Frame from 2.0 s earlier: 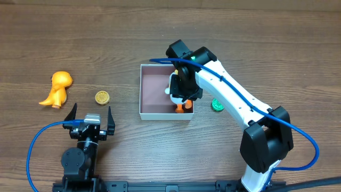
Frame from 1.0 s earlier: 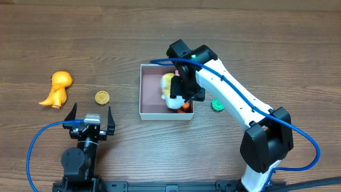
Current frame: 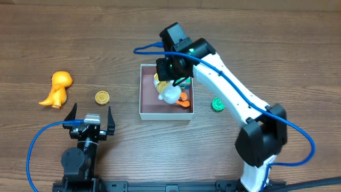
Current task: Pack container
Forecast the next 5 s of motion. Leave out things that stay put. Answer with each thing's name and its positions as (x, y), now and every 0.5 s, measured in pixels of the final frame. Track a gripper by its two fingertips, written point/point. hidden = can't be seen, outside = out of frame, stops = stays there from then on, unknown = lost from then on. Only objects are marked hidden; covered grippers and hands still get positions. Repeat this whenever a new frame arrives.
white plush duck with orange feet: (170, 91) (170, 91) (170, 92) (169, 91) (168, 91) (169, 92) (169, 92) (172, 93) (177, 97) (177, 96) (175, 93)
white box with pink interior: (167, 92) (167, 92) (167, 92) (167, 92) (167, 92) (167, 92) (167, 92) (168, 93) (175, 98) (175, 98) (172, 95)
robot's right gripper: (162, 75)/(162, 75) (164, 85)/(164, 85) (171, 90)/(171, 90) (177, 98)/(177, 98) (176, 95)/(176, 95) (161, 73)/(161, 73) (159, 81)/(159, 81) (165, 86)/(165, 86) (171, 92)/(171, 92) (169, 86)/(169, 86) (171, 77)/(171, 77)

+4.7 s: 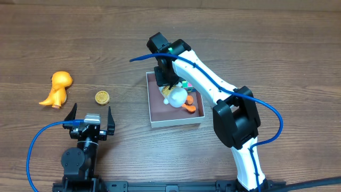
white plush duck with orange feet: (176, 96) (174, 92) (172, 86) (170, 88) (173, 98) (177, 103) (181, 105) (181, 102) stops
white box with pink interior: (175, 98) (170, 92) (168, 84) (167, 83) (168, 90) (171, 95) (174, 97) stops
multicoloured puzzle cube: (188, 84) (190, 83) (190, 81) (189, 82) (190, 87) (193, 91) (196, 92) stops
robot's right gripper: (169, 82)/(169, 82) (176, 72)/(176, 72) (180, 68)/(180, 68) (167, 78)/(167, 78) (167, 93)/(167, 93) (178, 96)/(178, 96) (180, 96)/(180, 96) (178, 72)/(182, 72) (201, 55)/(227, 63) (198, 56)/(223, 63) (186, 59)/(212, 64)

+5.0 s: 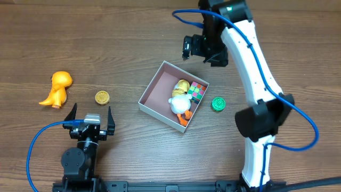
robot's right gripper: (186, 59)/(212, 64) (234, 58)/(264, 70) (230, 80)/(250, 101) (216, 89)/(237, 106) (202, 94)/(226, 107) (203, 100)/(219, 108) (205, 100)/(215, 105) (205, 99)/(214, 104) (207, 100)/(211, 102) (209, 99)/(209, 99) (205, 89)/(205, 89)

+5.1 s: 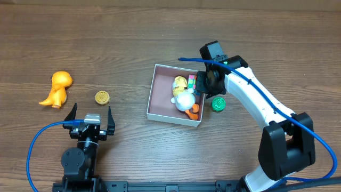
white plush duck with orange feet: (184, 98) (184, 98) (184, 99) (180, 99) (176, 99) stops
white box with pink interior: (176, 95) (176, 97) (176, 98) (172, 98) (167, 97) stops
multicoloured puzzle cube: (195, 84) (193, 84) (192, 83) (188, 84) (185, 84) stops
robot's right gripper: (205, 88)/(205, 88) (204, 87)/(204, 87) (200, 86)/(201, 86) (194, 87)/(194, 87) (192, 87)/(197, 87) (188, 73)/(209, 75) (223, 78)/(249, 88) (218, 93)/(241, 103) (212, 101)/(235, 110) (207, 99)/(231, 106) (207, 103)/(230, 110)

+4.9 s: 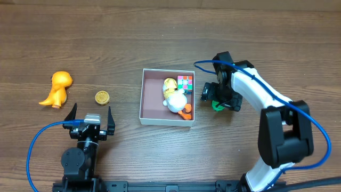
small green round toy: (218, 105) (218, 105) (218, 105) (218, 105) (217, 104) (219, 91) (220, 83) hidden hidden hidden (150, 86)
robot's right gripper: (207, 102)/(230, 108) (206, 104)/(229, 110) (206, 103)/(228, 108) (208, 103)/(226, 107) (211, 104)/(223, 107) (213, 98)/(225, 101) (204, 72)/(217, 75) (162, 81)/(176, 80) (156, 87)/(169, 85) (152, 87)/(169, 85) (157, 80)/(178, 77)

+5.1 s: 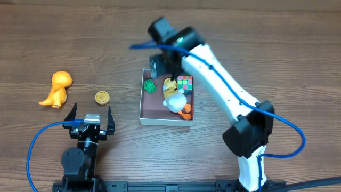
robot's left gripper: (78, 105)/(108, 108) (78, 105)/(108, 108) (78, 105)/(108, 108) (78, 105)/(108, 108) (82, 104)/(112, 108) (69, 95)/(105, 100) (81, 100)/(111, 102) (47, 86)/(81, 84) (33, 102)/(64, 95) (41, 94)/(69, 91) (50, 99)/(75, 97)
robot's right gripper: (158, 69)/(183, 66) (224, 23)/(253, 33) (251, 51)/(278, 61) (279, 62)/(305, 75) (288, 64)/(313, 79) (289, 60)/(314, 76) (291, 54)/(315, 70) stops

